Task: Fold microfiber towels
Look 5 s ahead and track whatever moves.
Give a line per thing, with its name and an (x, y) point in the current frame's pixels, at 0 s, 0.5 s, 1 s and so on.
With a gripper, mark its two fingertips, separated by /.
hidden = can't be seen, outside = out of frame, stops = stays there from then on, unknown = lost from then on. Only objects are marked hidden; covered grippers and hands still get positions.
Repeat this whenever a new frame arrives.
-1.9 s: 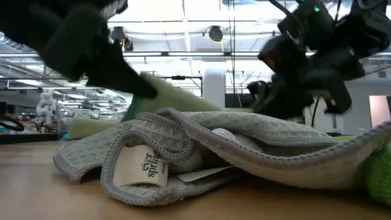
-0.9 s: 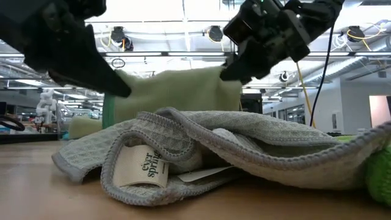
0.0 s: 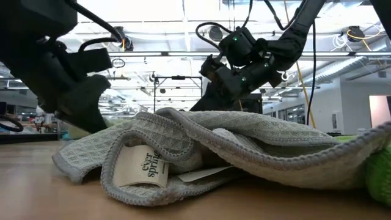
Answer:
light green microfiber towel: (147, 132) (145, 133) (145, 133) (146, 132) (147, 130) (139, 126) (139, 111) (128, 91) (116, 71) (111, 80) (108, 95)
robot's left gripper: (106, 137)/(108, 138) (108, 106)/(117, 105) (143, 102)/(153, 100) (144, 147)/(156, 143) (149, 153)/(153, 151) (148, 137)/(148, 137) (142, 108)/(142, 108) (127, 81)/(127, 81) (114, 62)/(114, 62) (111, 89)/(111, 89) (104, 110)/(104, 110)
robot's right gripper: (189, 116)/(189, 118) (196, 106)/(197, 108) (198, 110)/(200, 116) (204, 116)/(207, 124) (206, 119)/(208, 125) (201, 107)/(203, 119) (193, 91)/(195, 105) (194, 96)/(195, 104) (194, 96)/(195, 104) (196, 98)/(196, 106) (196, 99)/(196, 106)

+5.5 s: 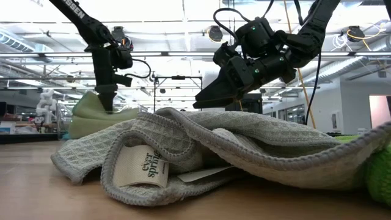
robot's left gripper: (111, 114)/(111, 115) (112, 106)/(114, 111) (114, 114)/(115, 115) (113, 121)/(114, 122) (122, 102)/(125, 102) (124, 122)/(124, 123) (128, 111)/(129, 111) (135, 81)/(136, 81) (154, 64)/(155, 64) (176, 63)/(178, 62) (176, 58)/(178, 56)
robot's right gripper: (196, 99)/(196, 106) (197, 98)/(195, 106) (197, 98)/(195, 106) (197, 97)/(195, 106) (198, 99)/(197, 109) (197, 97)/(196, 108) (197, 98)/(197, 109) (217, 102)/(218, 108) (244, 123)/(249, 122) (245, 138)/(250, 136) (245, 143)/(245, 143)

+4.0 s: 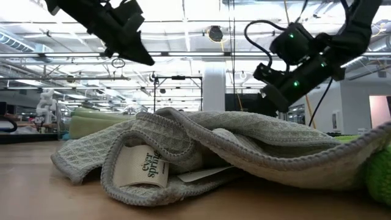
orange microfiber towel: hidden hidden hidden (240, 108) (245, 92) (253, 88) (255, 92) (260, 91) (254, 86) (237, 89) (237, 88)
robot's left gripper: (154, 64)/(155, 64) (176, 63)/(178, 62) (176, 58)/(178, 56) (178, 47)/(181, 45) (208, 42)/(217, 40) (247, 46)/(261, 43) (254, 49)/(268, 41) (254, 56)/(275, 45) (257, 57)/(263, 55) (236, 74)/(236, 74) (233, 77)/(234, 77)
robot's right gripper: (244, 123)/(249, 122) (245, 138)/(250, 136) (245, 143)/(245, 143) (247, 86)/(247, 86) (254, 44)/(254, 45) (261, 41)/(260, 42) (261, 50)/(261, 50) (261, 36)/(261, 36) (257, 40)/(257, 40) (274, 78)/(274, 81) (291, 61)/(283, 76)

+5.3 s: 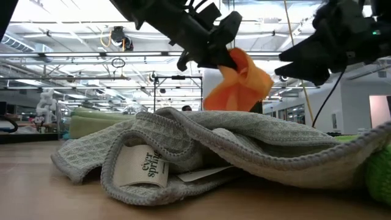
orange microfiber towel: (236, 88) (237, 87) (244, 89) (252, 93) (260, 96) (261, 99) (260, 100) (261, 103) (262, 108) (263, 111) (264, 107)
robot's left gripper: (235, 68)/(237, 67) (238, 64)/(238, 64) (243, 64)/(244, 63) (225, 81)/(236, 79) (222, 91)/(227, 91) (223, 96)/(233, 110) (220, 98)/(223, 117) (235, 89)/(235, 90) (243, 72)/(243, 71) (238, 75)/(238, 75) (241, 67)/(241, 66)
robot's right gripper: (278, 59)/(276, 72) (242, 64)/(251, 68) (252, 73)/(252, 73) (267, 70)/(267, 70) (266, 70)/(266, 70) (262, 73)/(262, 74) (261, 75)/(261, 76) (267, 83)/(267, 83) (280, 92)/(278, 94) (279, 64)/(271, 61) (252, 59)/(247, 46)

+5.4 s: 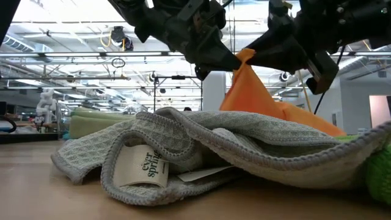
orange microfiber towel: (263, 107) (266, 103) (273, 100) (279, 106) (278, 105) (270, 103) (265, 110) (263, 114) stops
robot's left gripper: (241, 69)/(241, 68) (229, 86)/(231, 80) (210, 84)/(215, 83) (251, 91)/(262, 92) (239, 135)/(245, 139) (190, 109)/(190, 110) (200, 97)/(206, 100) (234, 109)/(245, 110) (234, 145)/(240, 148) (247, 125)/(248, 125) (252, 118)/(259, 118)
robot's right gripper: (245, 61)/(242, 55) (245, 48)/(245, 48) (261, 43)/(261, 43) (273, 58)/(273, 58) (273, 60)/(273, 60) (274, 66)/(274, 66) (270, 86)/(270, 86) (269, 92)/(269, 92) stops

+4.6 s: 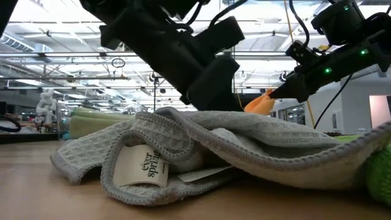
orange microfiber towel: (261, 116) (264, 115) (266, 115) (265, 113) (262, 112) (262, 116) (261, 116) (260, 117) (261, 90) (262, 64) (263, 43)
robot's left gripper: (247, 125)/(247, 125) (252, 119)/(261, 119) (252, 133)/(263, 130) (266, 131)/(267, 131) (241, 59)/(242, 58) (230, 88)/(230, 88) (228, 86)/(228, 86) (228, 86)/(228, 86) (228, 66)/(228, 66) outside outside
robot's right gripper: (271, 96)/(271, 96) (271, 93)/(271, 93) (270, 92)/(270, 92) (269, 92)/(269, 92) (280, 100)/(280, 101) (328, 118)/(309, 114) (362, 117)/(332, 102) (328, 136)/(315, 123) (310, 123)/(309, 122) outside outside

